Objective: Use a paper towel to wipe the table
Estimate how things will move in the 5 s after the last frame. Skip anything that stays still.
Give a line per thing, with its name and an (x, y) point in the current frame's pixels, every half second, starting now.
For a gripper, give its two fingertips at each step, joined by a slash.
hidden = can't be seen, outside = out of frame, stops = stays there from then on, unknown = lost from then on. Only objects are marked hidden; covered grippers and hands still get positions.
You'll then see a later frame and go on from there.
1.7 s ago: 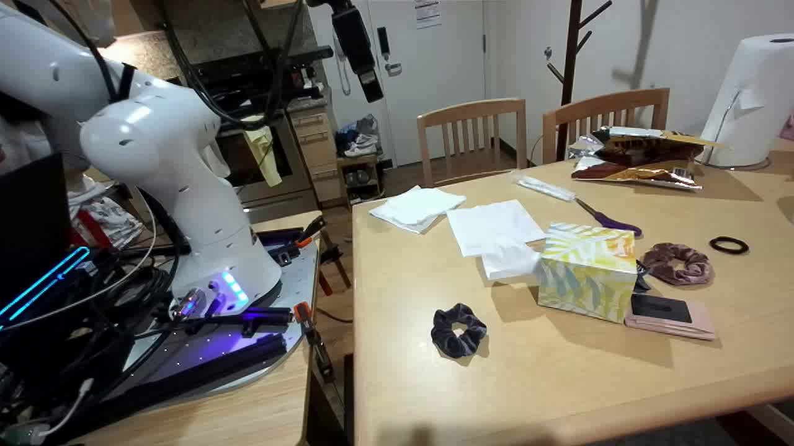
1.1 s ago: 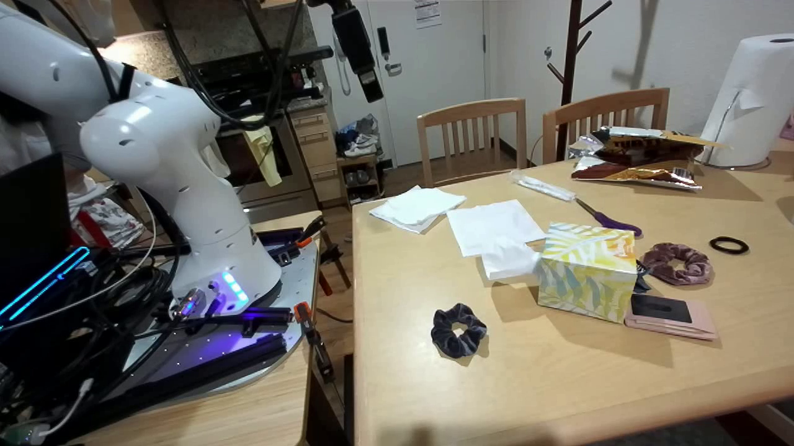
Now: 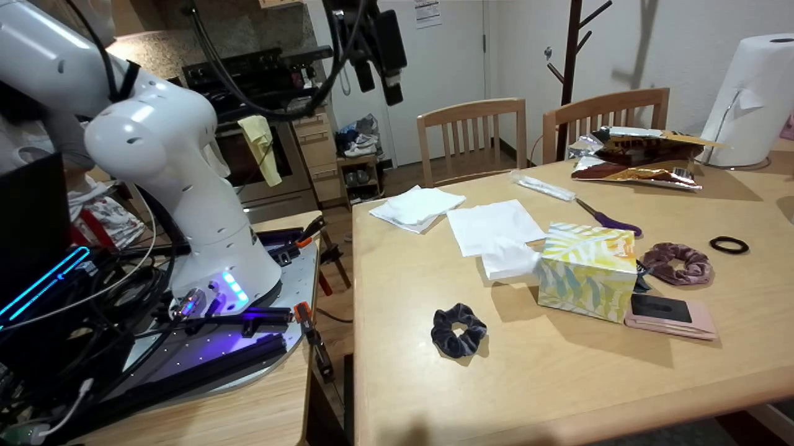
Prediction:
gripper: (394, 103)/(370, 92) (434, 96)/(400, 85) (469, 44)/(425, 40) (474, 35)/(429, 30) (478, 35)/(433, 30) (517, 84)/(474, 72) (537, 93)/(507, 70) (511, 116)/(494, 87) (507, 133)/(493, 104) (509, 165)/(504, 146) (507, 203)/(509, 187)

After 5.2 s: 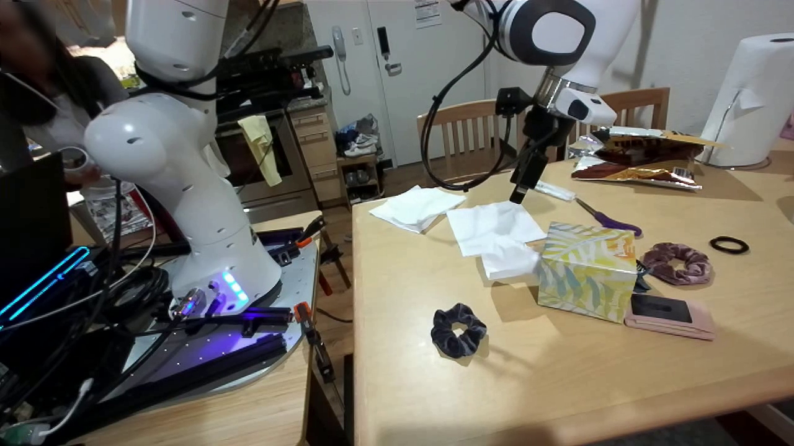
white paper towel sheet: (494, 228) (494, 228) (494, 228) (494, 228) (494, 228) (494, 228) (491, 229) (490, 235) (486, 240) (471, 247) (445, 255)
gripper: (514, 202)/(515, 185) (523, 199)/(517, 178) (519, 194)/(514, 170) (525, 194)/(519, 171) (536, 216)/(529, 193) (515, 246)/(509, 223) (503, 257)/(497, 237) (499, 259)/(497, 250) (495, 259)/(495, 259) (477, 268)/(477, 268) (451, 274)/(451, 274)

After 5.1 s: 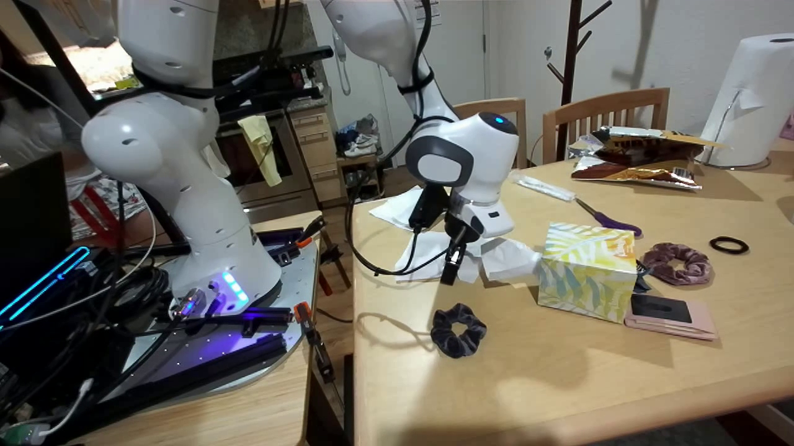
white paper towel sheet: (442, 256) (432, 258) (423, 259) (415, 259) (406, 260) (404, 260) (435, 247) (459, 241) (476, 242) (475, 248) (468, 253)
gripper: (448, 275)/(448, 275) (428, 278)/(428, 278) (431, 271)/(431, 271) (415, 273)/(415, 273) (405, 276)/(405, 276) (403, 279)/(403, 279) (445, 255)/(445, 255) (469, 242)/(469, 242) (486, 247)/(486, 247) (489, 258)/(489, 258) (478, 274)/(478, 274)

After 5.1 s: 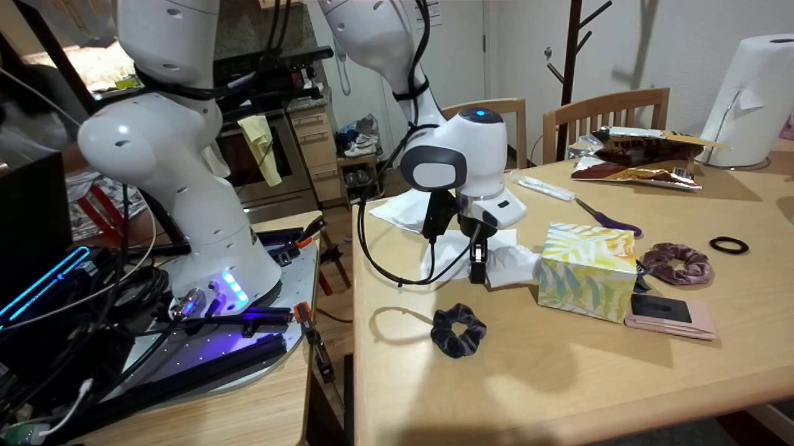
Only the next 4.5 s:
white paper towel sheet: (466, 254) (455, 254) (442, 257) (429, 262) (419, 269) (416, 272) (416, 273) (416, 275) stops
gripper: (477, 273)/(477, 273) (464, 272)/(464, 272) (445, 274)/(445, 274) (425, 281)/(425, 281) (411, 289)/(411, 289) (403, 294)/(403, 294) (409, 290)/(409, 290) (403, 299)/(411, 290) (395, 312)/(417, 290) (395, 313)/(422, 287)

